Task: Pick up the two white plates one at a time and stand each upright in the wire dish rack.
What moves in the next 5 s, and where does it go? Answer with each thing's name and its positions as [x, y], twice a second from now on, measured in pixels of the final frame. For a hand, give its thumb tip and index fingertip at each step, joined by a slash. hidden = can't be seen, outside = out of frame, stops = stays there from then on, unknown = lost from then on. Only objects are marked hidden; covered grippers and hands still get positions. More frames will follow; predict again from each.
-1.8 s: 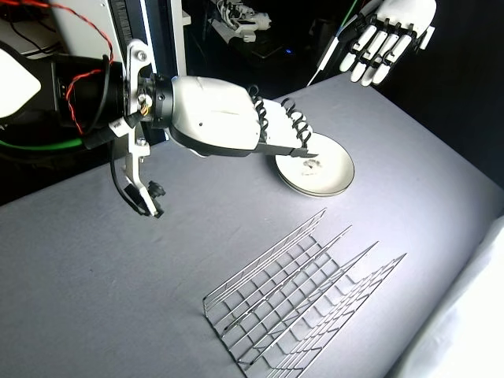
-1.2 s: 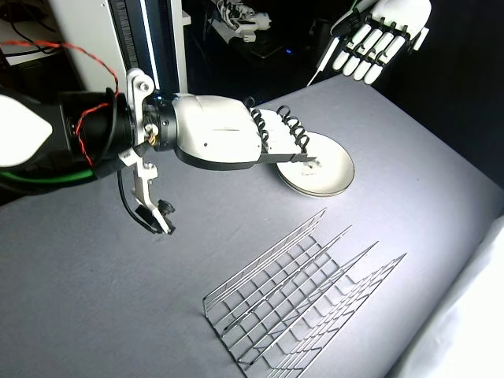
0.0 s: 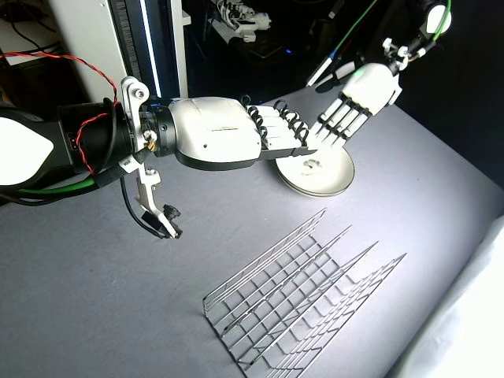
white plate: [315, 163] [315, 163] [315, 163] [311, 162] [305, 161] stops
left robot hand: [239, 153]/[304, 136] [238, 153]/[303, 136] [236, 153]/[302, 136] [245, 161]/[306, 143] [254, 169]/[311, 150] [259, 173]/[313, 150] [269, 171]/[313, 151] [280, 175]/[314, 157] [286, 170]/[313, 155] [287, 166]/[309, 150] [287, 164]/[312, 146]
right robot hand: [317, 90]/[308, 139] [319, 99]/[312, 145] [321, 109]/[317, 151] [312, 112]/[309, 149] [302, 118]/[300, 149] [298, 121]/[298, 152] [299, 121]/[298, 153] [299, 121]/[298, 153] [300, 121]/[298, 153] [304, 115]/[301, 150] [323, 101]/[330, 140]

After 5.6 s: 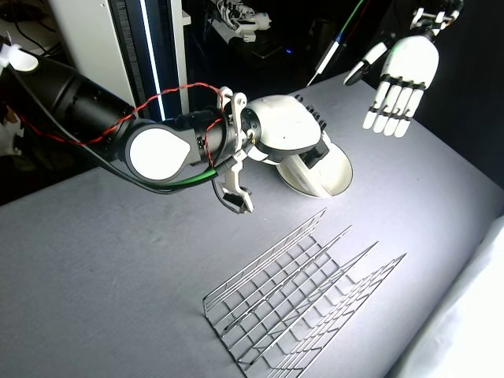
white plate: [302, 160] [307, 157] [308, 151] [320, 140] [335, 136] [337, 146] [338, 157] [339, 171] [332, 209] [317, 241] [304, 269]
left robot hand: [286, 161]/[315, 141] [291, 153]/[322, 133] [292, 146]/[323, 125] [304, 132]/[337, 111] [316, 120]/[358, 100] [321, 120]/[370, 105] [324, 124]/[379, 113] [327, 135]/[386, 128] [323, 167]/[386, 172] [303, 192]/[366, 215] [287, 215]/[349, 253]
right robot hand: [346, 83]/[365, 128] [345, 88]/[363, 131] [347, 88]/[366, 132] [350, 88]/[369, 132] [353, 89]/[372, 132] [354, 89]/[373, 132] [354, 89]/[373, 132] [353, 89]/[372, 132] [352, 89]/[370, 133] [345, 90]/[362, 135] [339, 93]/[354, 138]

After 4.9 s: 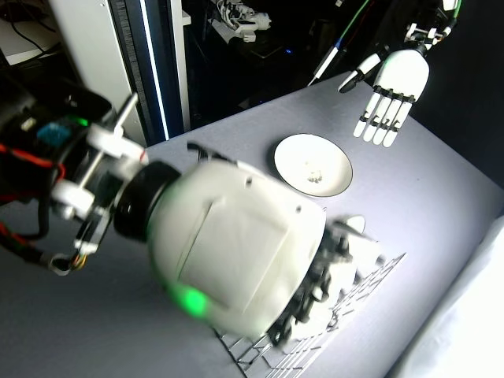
white plate: [306, 266] [298, 282] [290, 298] [290, 303] stops
white plate: [313, 165] [313, 165] [313, 165] [313, 165] [315, 165] [321, 164] [325, 162] stops
left robot hand: [287, 213]/[350, 250] [287, 225]/[344, 263] [287, 237]/[338, 275] [283, 212]/[401, 280] [289, 170]/[403, 163] [278, 162]/[369, 127] [265, 164]/[338, 121] [268, 167]/[331, 130] [280, 172]/[335, 139] [291, 177]/[338, 147] [301, 174]/[332, 153]
right robot hand: [340, 91]/[356, 136] [333, 100]/[345, 145] [325, 109]/[334, 153] [324, 112]/[332, 156] [321, 114]/[328, 158] [319, 115]/[328, 160] stops

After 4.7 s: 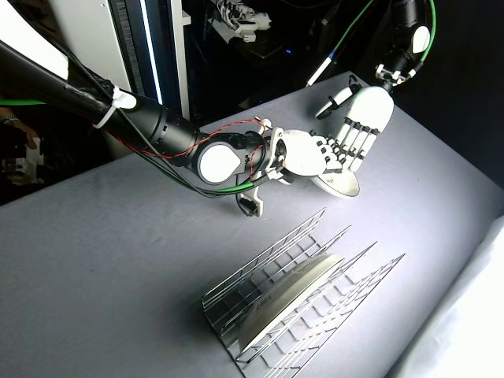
white plate: [328, 165] [327, 163] [324, 161] [322, 160] [320, 152] [318, 143] [332, 140] [349, 137] [350, 153] [336, 190] [322, 213]
left robot hand: [295, 179]/[339, 150] [304, 171]/[328, 152] [305, 165]/[325, 147] [304, 162]/[326, 145] [304, 148]/[328, 131] [303, 133]/[331, 117] [315, 122]/[349, 109] [331, 112]/[371, 102] [333, 125]/[379, 121] [324, 158]/[370, 162] [310, 180]/[355, 191]
right robot hand: [317, 117]/[328, 161] [317, 117]/[329, 161] [321, 114]/[334, 158] [337, 96]/[355, 142] [347, 78]/[367, 123] [357, 60]/[379, 105] [363, 53]/[387, 98] [368, 48]/[394, 94] stops

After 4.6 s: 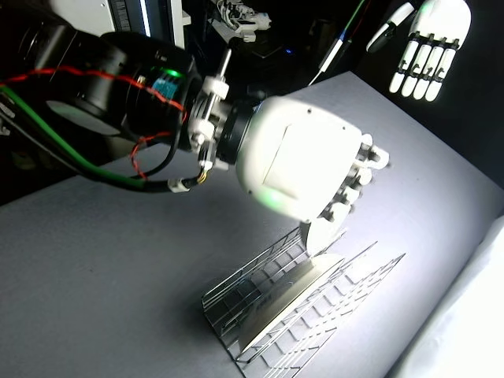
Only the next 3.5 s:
white plate: [291, 303] [289, 306] [287, 309] [285, 310] stops
white plate: [330, 201] [319, 218] [307, 234] [304, 241] stops
left robot hand: [320, 169]/[365, 174] [306, 185]/[351, 198] [293, 202]/[337, 221] [288, 201]/[340, 224] [288, 192]/[351, 218] [293, 163]/[365, 189] [285, 136]/[373, 130] [265, 117]/[332, 96]
right robot hand: [368, 51]/[392, 92] [367, 51]/[392, 92] [367, 50]/[392, 91] [366, 50]/[390, 91] [365, 50]/[388, 91] [365, 50]/[387, 91] [364, 47]/[384, 86] [361, 44]/[376, 89]

